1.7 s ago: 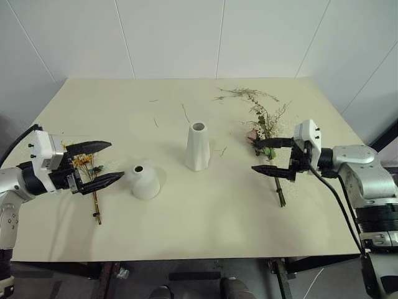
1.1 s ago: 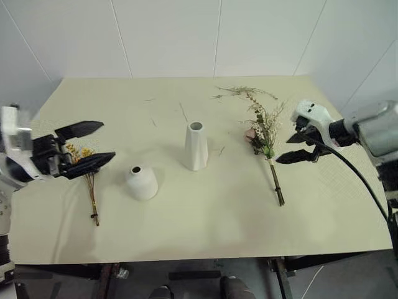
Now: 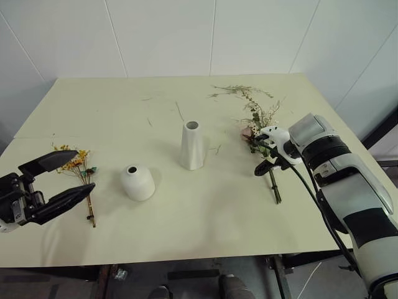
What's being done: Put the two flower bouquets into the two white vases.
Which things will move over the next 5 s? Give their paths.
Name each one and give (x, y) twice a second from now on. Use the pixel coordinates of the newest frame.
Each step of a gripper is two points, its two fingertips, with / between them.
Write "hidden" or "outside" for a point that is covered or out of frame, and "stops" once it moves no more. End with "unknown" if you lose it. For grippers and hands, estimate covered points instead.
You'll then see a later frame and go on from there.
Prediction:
pink rose bouquet: (261, 141) (255, 142) (246, 138) (234, 55) (217, 12) (192, 31) (189, 52) (195, 69) (201, 80) (206, 81) (209, 81)
left gripper: (78, 152)/(95, 184) (92, 159)/(102, 193) (103, 156)/(110, 192) (82, 147)/(100, 172) (75, 144)/(98, 162) (89, 147)/(108, 166) (97, 149)/(115, 169) (98, 150)/(116, 170) (83, 157)/(105, 173) (44, 173)/(74, 182) (50, 183)/(76, 185)
right gripper: (261, 150)/(255, 174) (260, 158)/(258, 172) (257, 162)/(256, 167) (225, 86)/(223, 90) (198, 51)/(196, 54) (181, 77)/(178, 80) (179, 93)/(177, 97) (184, 98)/(181, 104) (195, 112)/(193, 123) (214, 140)/(216, 161) (230, 141)/(234, 169)

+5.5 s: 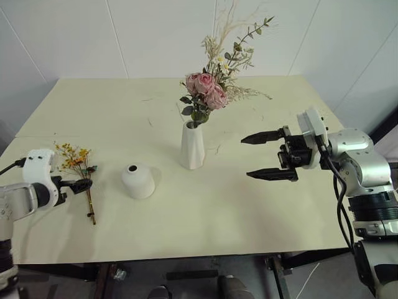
yellow flower bouquet: (82, 178) (82, 179) (83, 179) (82, 180) (84, 180) (65, 97) (75, 72) (90, 78) (100, 86) (105, 91) (109, 97)
left gripper: (77, 183)/(92, 182) (86, 179)/(100, 181) (90, 179)/(102, 184) (87, 192)/(94, 196) (92, 196)/(95, 194) (94, 143)/(97, 143) (108, 131)/(111, 133) (120, 135)/(123, 138) (129, 139)/(132, 142) (131, 143)/(134, 146) (133, 148)/(136, 150)
right gripper: (241, 141)/(246, 174) (236, 151)/(243, 183) (233, 156)/(241, 190) (230, 157)/(239, 191) (229, 157)/(238, 190) (230, 154)/(237, 186) (229, 152)/(233, 184) (229, 151)/(233, 183) (230, 151)/(233, 182) (229, 151)/(231, 182) (229, 151)/(230, 182)

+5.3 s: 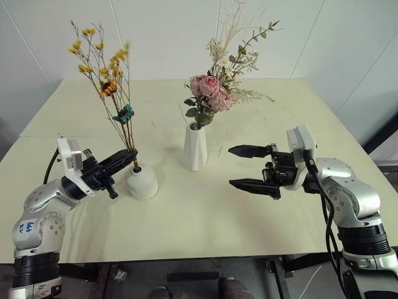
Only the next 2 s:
yellow flower bouquet: (112, 100) (113, 109) (113, 120) (132, 129) (139, 132)
left gripper: (134, 150)/(137, 153) (133, 154)/(137, 156) (122, 155)/(133, 163) (102, 162)/(116, 185) (94, 167)/(108, 198)

